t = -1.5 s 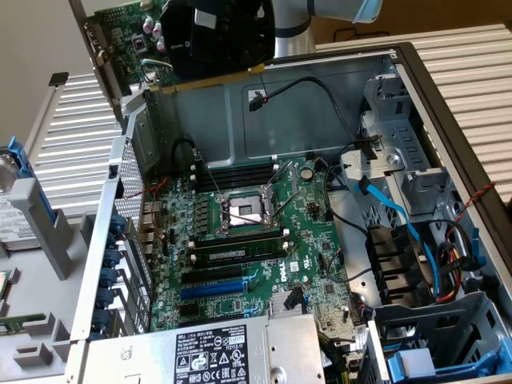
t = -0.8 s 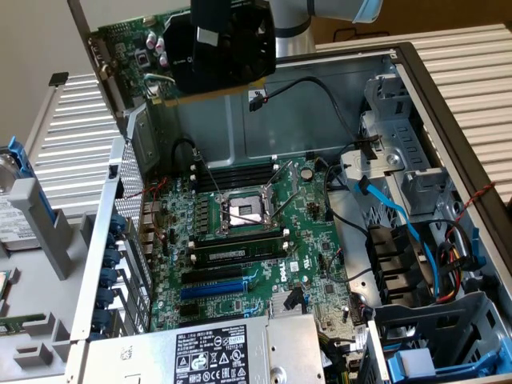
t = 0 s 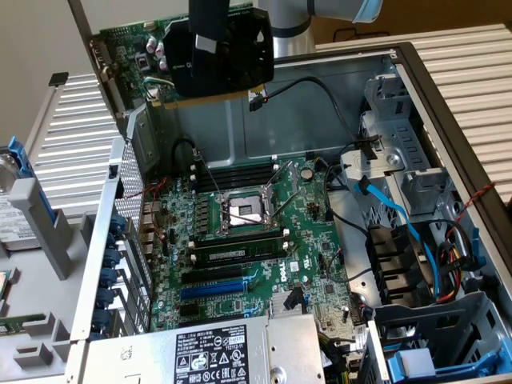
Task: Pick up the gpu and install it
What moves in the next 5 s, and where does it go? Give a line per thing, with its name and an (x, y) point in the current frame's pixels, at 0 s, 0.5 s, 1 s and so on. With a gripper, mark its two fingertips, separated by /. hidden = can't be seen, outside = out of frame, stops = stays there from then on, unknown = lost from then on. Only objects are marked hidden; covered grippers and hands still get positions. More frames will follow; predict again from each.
green graphics card with black fan: (184, 59) (184, 58) (183, 56) (182, 54) (176, 54) (170, 54) (176, 62) (186, 70) (195, 80) (202, 95) (204, 97)
black two-finger gripper: (203, 77)/(205, 67) (203, 76)/(205, 66) (203, 75)/(204, 65) (201, 75)/(203, 65) (197, 76)/(199, 67) (192, 78)/(195, 68) (199, 86)/(201, 76) (210, 94)/(212, 84) (219, 104)/(221, 95) (225, 119)/(227, 109) (226, 122)/(228, 111)

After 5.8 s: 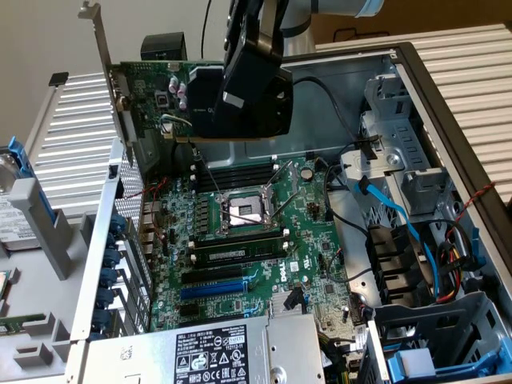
green graphics card with black fan: (202, 101) (205, 102) (207, 106) (209, 116) (211, 127) (212, 139) (213, 149) (214, 158) (213, 166) (210, 175) (207, 180)
black two-finger gripper: (227, 124)/(229, 114) (230, 124)/(231, 114) (232, 128)/(233, 117) (233, 137)/(234, 127) (234, 149)/(236, 138) (236, 161)/(237, 150) (237, 171)/(238, 160) (238, 180)/(239, 169) (238, 188)/(238, 177) (235, 196)/(235, 185) (232, 201)/(232, 190)

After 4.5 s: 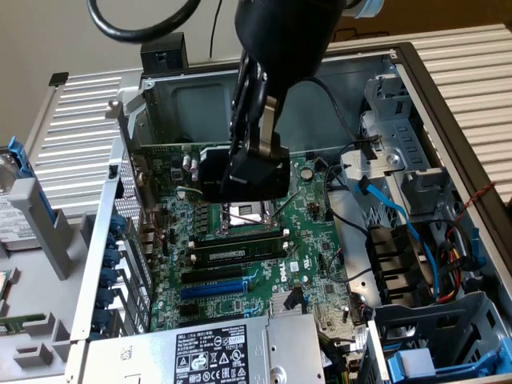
green graphics card with black fan: (210, 175) (207, 180) (206, 187) (206, 194) (206, 202) (207, 209) (207, 217) (207, 224) (205, 230) (204, 234) (204, 239)
black two-finger gripper: (235, 196)/(235, 185) (232, 201)/(232, 190) (231, 207)/(231, 196) (231, 214)/(231, 202) (232, 221)/(232, 210) (233, 228)/(233, 217) (234, 235)/(234, 224) (232, 241)/(232, 230) (231, 246)/(231, 235) (229, 250)/(229, 239) (228, 254)/(228, 243)

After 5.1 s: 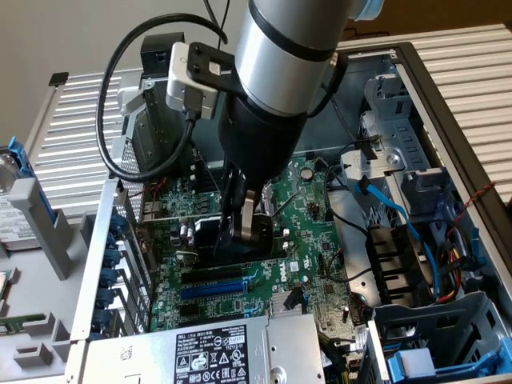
green graphics card with black fan: (204, 240) (203, 245) (200, 250) (200, 253) (200, 254) (201, 256) (201, 258) (201, 260) (201, 262) stops
black two-finger gripper: (228, 255)/(228, 244) (227, 259)/(227, 248) (224, 265)/(224, 254) (224, 268)/(224, 257) (224, 269)/(224, 258) (225, 270)/(225, 259) (225, 272)/(225, 261) (225, 274)/(225, 263) (225, 276)/(225, 264) stops

